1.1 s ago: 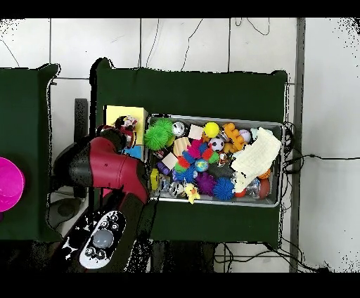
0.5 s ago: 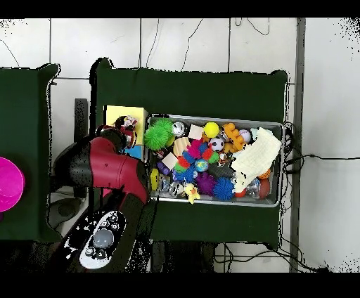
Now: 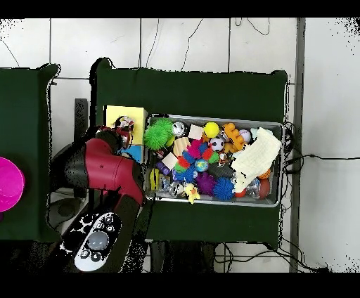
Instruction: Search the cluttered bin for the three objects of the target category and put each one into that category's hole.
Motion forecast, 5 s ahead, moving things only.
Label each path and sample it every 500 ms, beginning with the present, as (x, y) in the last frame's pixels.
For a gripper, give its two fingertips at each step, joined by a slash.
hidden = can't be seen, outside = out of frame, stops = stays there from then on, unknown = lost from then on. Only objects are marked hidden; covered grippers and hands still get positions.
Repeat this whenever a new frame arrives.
gripper: (127, 125)/(127, 125) (123, 126)/(123, 126) (123, 126)/(123, 126) (124, 127)/(124, 127) (124, 128)/(124, 128) (118, 126)/(129, 129) (117, 127)/(128, 129) (113, 129)/(125, 132) (110, 134)/(122, 137) (111, 133)/(124, 136) (115, 128)/(126, 131)

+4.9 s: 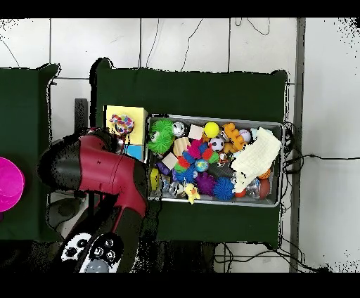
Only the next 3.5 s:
gripper: (115, 128)/(126, 131) (120, 128)/(120, 128) (121, 124)/(121, 124) (131, 120)/(131, 120) (138, 114)/(138, 114) (140, 119)/(140, 119) (135, 122)/(135, 122) (133, 123)/(133, 123)

